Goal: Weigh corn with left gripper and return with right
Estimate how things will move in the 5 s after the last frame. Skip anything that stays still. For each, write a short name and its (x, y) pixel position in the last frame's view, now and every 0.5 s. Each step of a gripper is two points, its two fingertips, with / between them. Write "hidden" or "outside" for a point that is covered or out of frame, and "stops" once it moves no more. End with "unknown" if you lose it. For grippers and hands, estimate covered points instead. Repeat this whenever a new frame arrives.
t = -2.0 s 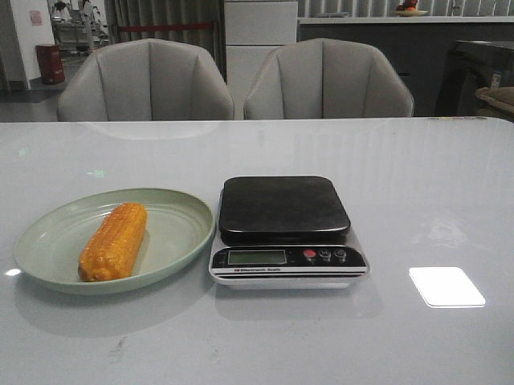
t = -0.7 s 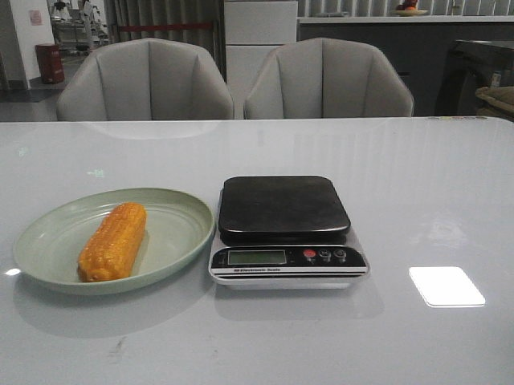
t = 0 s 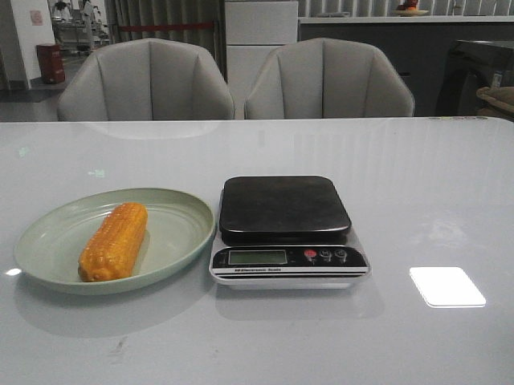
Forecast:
orange corn cob: (114, 243) (114, 243) (114, 243) (113, 243) (124, 232) (194, 182) (263, 179) (272, 194) stops
robot's left gripper: outside outside outside/(29, 125) (74, 211)/(128, 211) (96, 269)/(137, 269) (197, 184)/(224, 182) (266, 206)/(301, 203) (263, 180)/(311, 174) (181, 129)/(234, 121) outside/(13, 103) outside

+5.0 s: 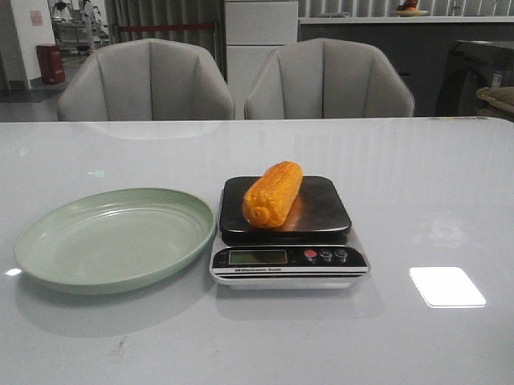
orange corn cob: (273, 194) (273, 194) (273, 194) (273, 194) (273, 194) (273, 194) (273, 194) (235, 189) (126, 217) (105, 243) (104, 243)
robot's right gripper: outside outside outside outside (455, 70)/outside (268, 119)/(332, 124) (242, 187)/(302, 196) (210, 202)/(255, 211) (83, 264)/(138, 268) (89, 196)/(158, 204) (244, 113)/(308, 115)

